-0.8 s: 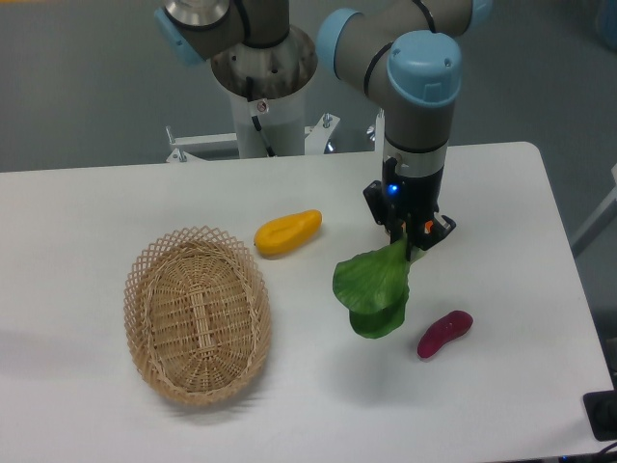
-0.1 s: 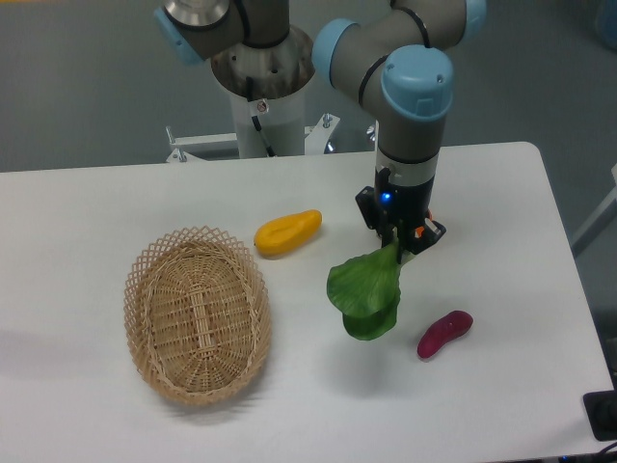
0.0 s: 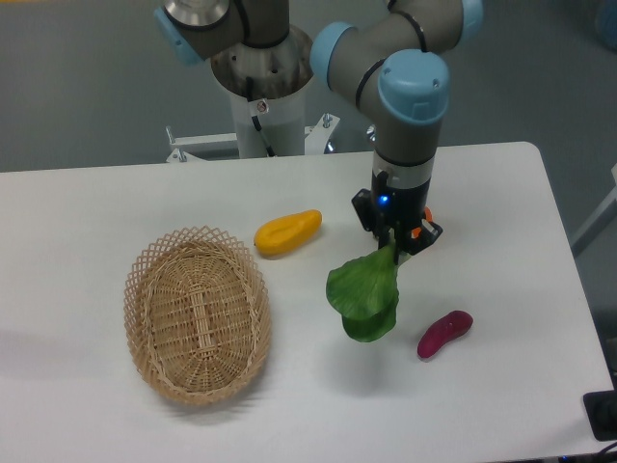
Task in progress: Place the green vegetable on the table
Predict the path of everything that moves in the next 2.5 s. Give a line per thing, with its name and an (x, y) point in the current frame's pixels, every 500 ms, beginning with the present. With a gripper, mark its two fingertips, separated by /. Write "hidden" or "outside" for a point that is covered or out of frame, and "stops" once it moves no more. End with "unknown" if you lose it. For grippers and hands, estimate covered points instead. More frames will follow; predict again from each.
green leafy vegetable: (366, 290) (352, 331) (346, 340) stops
gripper: (399, 259)/(382, 249) (374, 297)/(356, 292) (360, 308)/(336, 302) (385, 311)/(333, 298) (398, 298)/(342, 288) (439, 251)/(383, 234)

